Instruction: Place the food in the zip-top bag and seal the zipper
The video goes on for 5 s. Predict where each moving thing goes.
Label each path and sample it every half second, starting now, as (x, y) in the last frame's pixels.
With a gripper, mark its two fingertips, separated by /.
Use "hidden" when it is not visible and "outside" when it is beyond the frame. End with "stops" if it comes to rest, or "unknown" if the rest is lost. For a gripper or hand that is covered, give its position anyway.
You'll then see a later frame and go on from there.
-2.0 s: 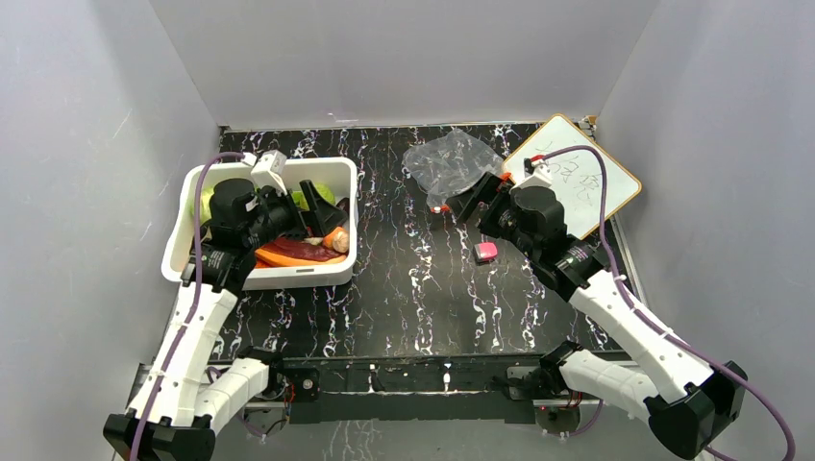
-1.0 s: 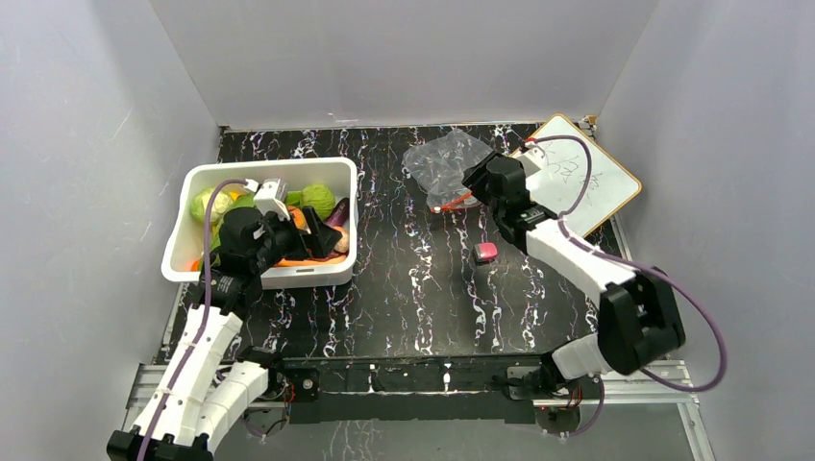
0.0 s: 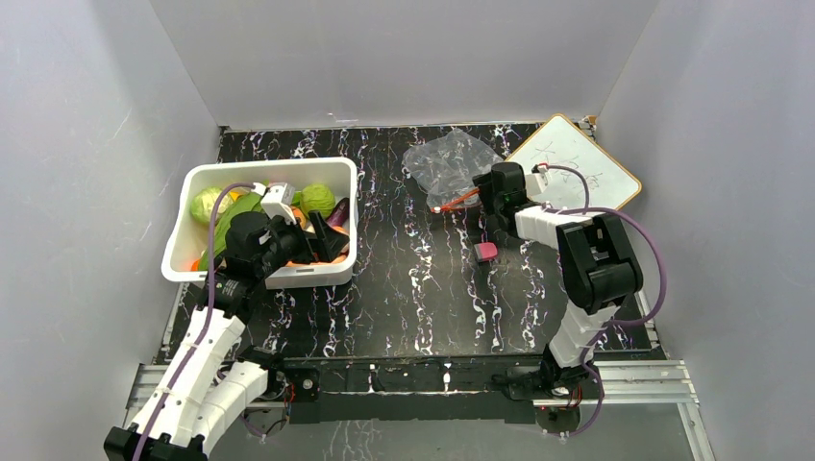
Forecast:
clear zip-top bag with orange zipper: (452, 167) (454, 170) (464, 179) (454, 195) (423, 213) (410, 220) (420, 228) (435, 249) stops
robot's left gripper: (320, 236)/(349, 238) (319, 236)/(349, 238) (331, 231)/(357, 234) (352, 215)/(376, 218) (384, 221)/(405, 224) (399, 226)/(417, 227) (415, 232)/(415, 232) (409, 233)/(422, 234) (423, 242)/(444, 250) (446, 257)/(470, 280) (447, 268)/(453, 276)
robot's right gripper: (478, 177)/(483, 190) (479, 189)/(479, 189) (481, 171)/(481, 171) (456, 187)/(456, 187) (424, 208)/(424, 208) (415, 209)/(415, 209) (421, 209)/(421, 209) (446, 204)/(446, 204) (466, 200)/(489, 212) (518, 161)/(545, 183) (529, 163)/(556, 185)

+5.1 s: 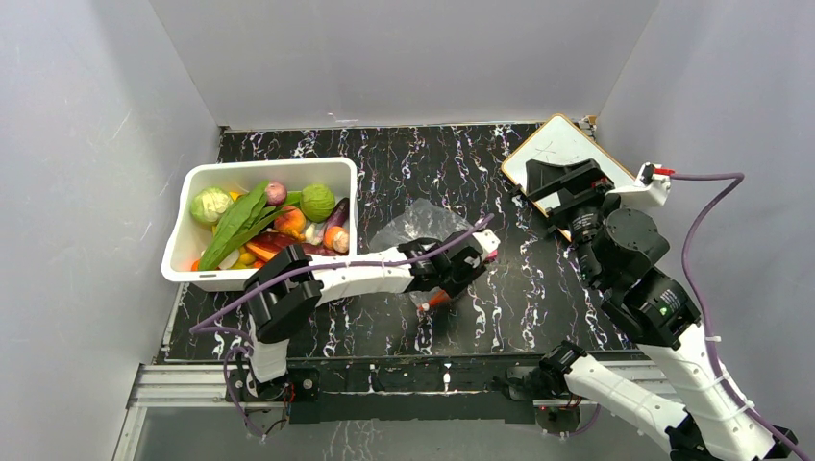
clear zip-top bag with orange zipper: (433, 253) (433, 250) (433, 251) (411, 231) (414, 234) (413, 231) (413, 230) (414, 230) (421, 226) (436, 214) (450, 216)
robot's left gripper: (447, 267)/(458, 281) (445, 260)/(445, 260) (433, 252)/(433, 252) (419, 228)/(419, 228) (419, 233)/(419, 233) (415, 236)/(415, 236) (415, 232)/(415, 232) (419, 231)/(419, 231) (395, 219)/(395, 219) (377, 217)/(404, 219) (329, 211)/(369, 212)
robot's right gripper: (529, 162)/(556, 184) (500, 178)/(530, 196) (471, 203)/(488, 214) (457, 223)/(473, 232) (446, 224)/(465, 231) (468, 198)/(476, 201) (448, 203)/(464, 210) (448, 221)/(457, 224) (474, 223)/(474, 223) (467, 200)/(467, 200) (459, 195)/(459, 195)

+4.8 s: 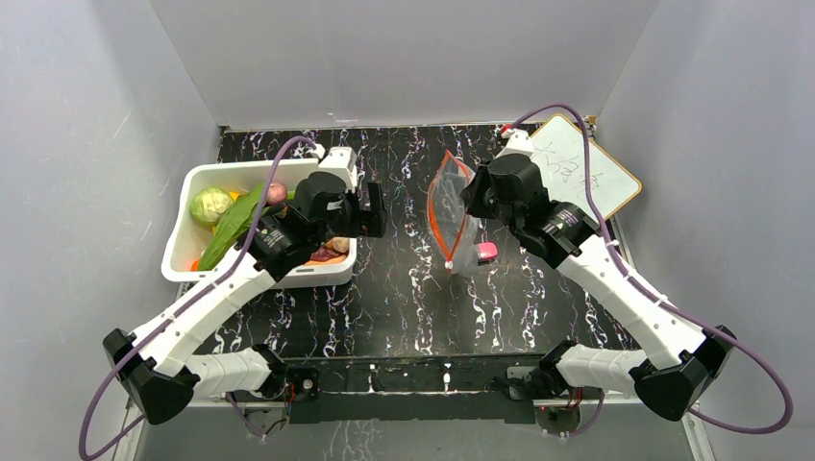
clear zip-top bag with orange zipper: (455, 213) (439, 224) (431, 234) (431, 237) (432, 240) (435, 247) (437, 248) (439, 233) (424, 233) (414, 237) (409, 249)
green leafy vegetable: (241, 225) (241, 225) (241, 225) (241, 225) (241, 225) hidden (257, 208) (283, 183) (323, 166) (342, 163) (363, 163)
robot's left gripper: (350, 213)/(388, 216) (308, 208)/(347, 207) (272, 200)/(310, 212) (238, 207)/(272, 227) (243, 205)/(271, 226) (260, 205)/(266, 209) (263, 193)/(268, 195) (270, 182)/(274, 182) (291, 158)/(293, 159) (335, 161)/(337, 162) (353, 158)/(354, 159)
robot's right gripper: (463, 193)/(463, 193) (454, 197)/(454, 197) (452, 208)/(452, 208) (449, 215)/(449, 215) (452, 215)/(452, 215) (453, 224)/(453, 224) (451, 234)/(451, 234) (452, 222)/(452, 222) (448, 217)/(448, 217) (433, 213)/(433, 213) (431, 217)/(431, 217)

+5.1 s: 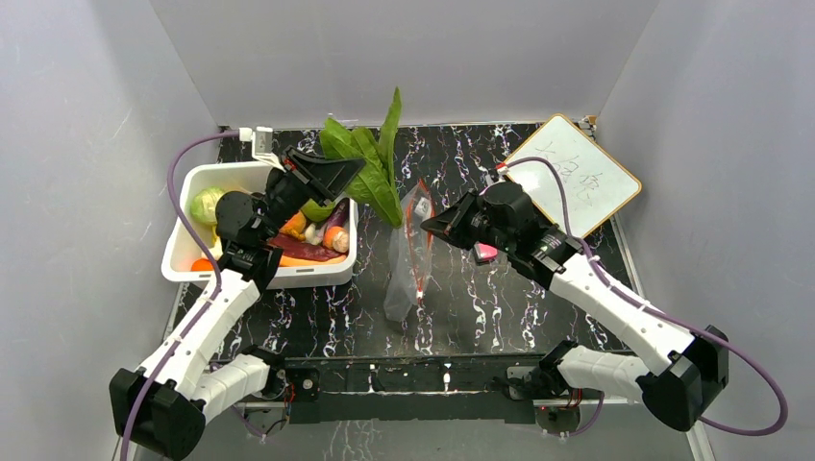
clear zip-top bag with orange zipper: (409, 251) (401, 252) (404, 248) (408, 244) (408, 236) (397, 230) (405, 237) (395, 225) (396, 217) (381, 232) (397, 236)
green leafy vegetable: (365, 163) (370, 157) (373, 164) (375, 171) (376, 175) (378, 187) (383, 198) (374, 194) (367, 190) (360, 187) (360, 202)
robot's left gripper: (363, 158)/(364, 159) (362, 153)/(362, 153) (366, 161)/(367, 162) (367, 166)/(367, 167) (372, 171)/(373, 172) (377, 186)/(377, 187) (380, 195)/(381, 195) (367, 193)/(368, 194) (362, 192)/(363, 194) (362, 191)/(363, 193) (371, 205)/(373, 208)
robot's right gripper: (423, 225)/(423, 225) (412, 222)/(412, 222) (412, 222)/(412, 222) (415, 220)/(415, 220) (411, 209)/(411, 209) (399, 202)/(399, 202) (393, 205)/(393, 205) (389, 201)/(389, 201) (386, 196)/(386, 196) stops

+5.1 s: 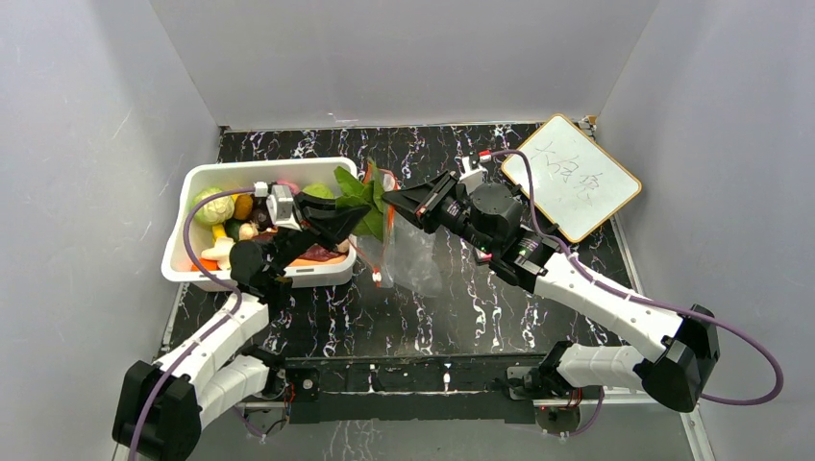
clear zip-top bag with orange zipper: (399, 237) (403, 237) (407, 238) (405, 237) (410, 245) (409, 247) (403, 244) (408, 244) (399, 234) (406, 222) (400, 227)
green leafy vegetable: (360, 204) (374, 219) (388, 233) (388, 238) (389, 245) (390, 251) (393, 253) (393, 252) (398, 247) (409, 243) (404, 253)
robot's left gripper: (369, 204)/(370, 205) (348, 172)/(366, 190) (334, 210)/(352, 214) (340, 227)/(358, 231) (352, 214)/(364, 218) (374, 211)/(377, 212) (373, 220)/(381, 225) (369, 221)/(378, 230) (377, 232)/(377, 233) (387, 209)/(387, 209) (390, 210)/(390, 210)
robot's right gripper: (384, 196)/(384, 196) (389, 199)/(389, 199) (398, 194)/(398, 194) (398, 194)/(398, 194) (400, 198)/(400, 198) (405, 213)/(405, 213) (409, 209)/(409, 209) (409, 208)/(409, 208) (409, 208)/(409, 208) (435, 211)/(435, 211) (434, 193)/(434, 193)

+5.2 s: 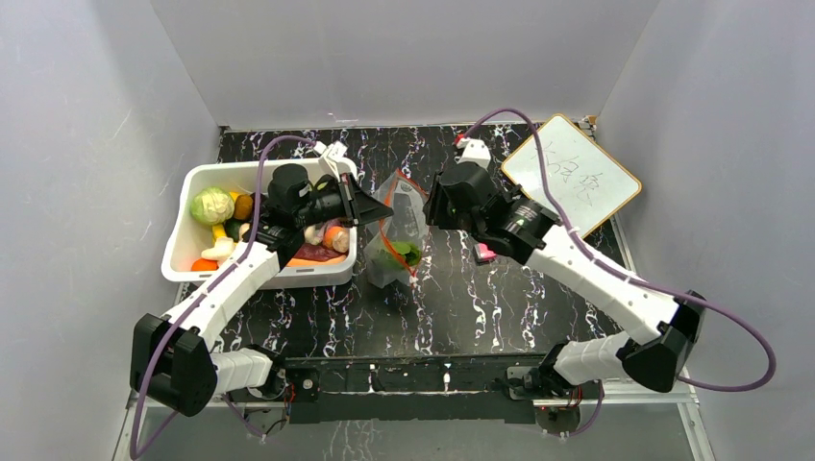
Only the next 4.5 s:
green leafy vegetable: (400, 257) (402, 252) (399, 253) (398, 253) (402, 252) (401, 244) (402, 243) (404, 236) stops
robot's right gripper: (427, 208)/(436, 208) (397, 216)/(405, 216) (397, 248)/(412, 249) (396, 267)/(404, 268) (404, 252)/(404, 252) (407, 226)/(407, 226) (403, 230)/(403, 230) (412, 246)/(412, 246) (413, 233)/(413, 233) (411, 238)/(411, 238)

